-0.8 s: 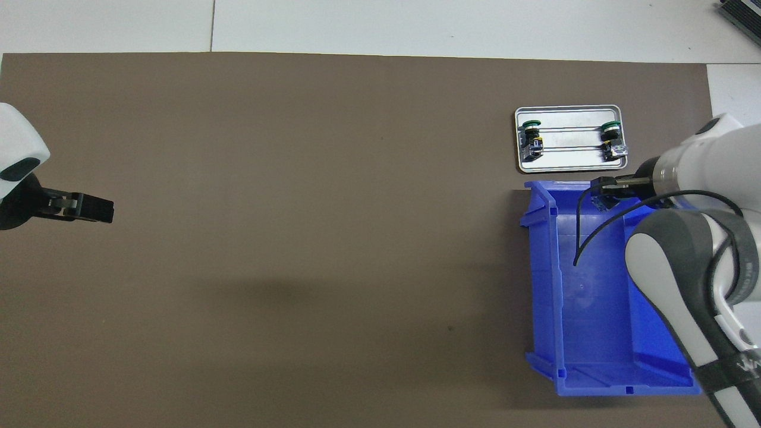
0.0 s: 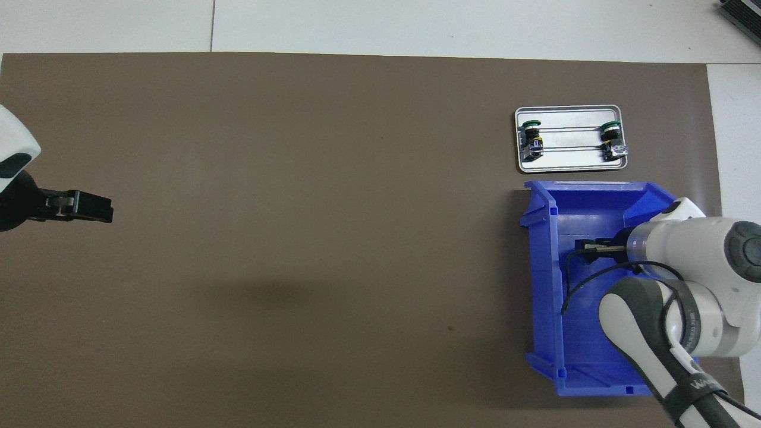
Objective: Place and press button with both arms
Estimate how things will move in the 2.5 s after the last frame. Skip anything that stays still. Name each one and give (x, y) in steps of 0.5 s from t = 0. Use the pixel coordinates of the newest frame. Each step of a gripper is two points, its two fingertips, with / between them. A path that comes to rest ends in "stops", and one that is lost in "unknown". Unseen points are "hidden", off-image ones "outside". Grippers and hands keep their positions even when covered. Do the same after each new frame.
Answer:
robot's left gripper: (109, 216)/(46, 215) (104, 215)/(41, 215) (109, 190)/(46, 190) (115, 190)/(53, 190) (100, 201)/(37, 201) (98, 207)/(35, 205)
robot's right gripper: (600, 249)/(584, 248) (621, 237)/(582, 236) (688, 205)/(633, 200) (754, 216)/(687, 207) (758, 205)/(687, 199) (751, 208)/(681, 202)

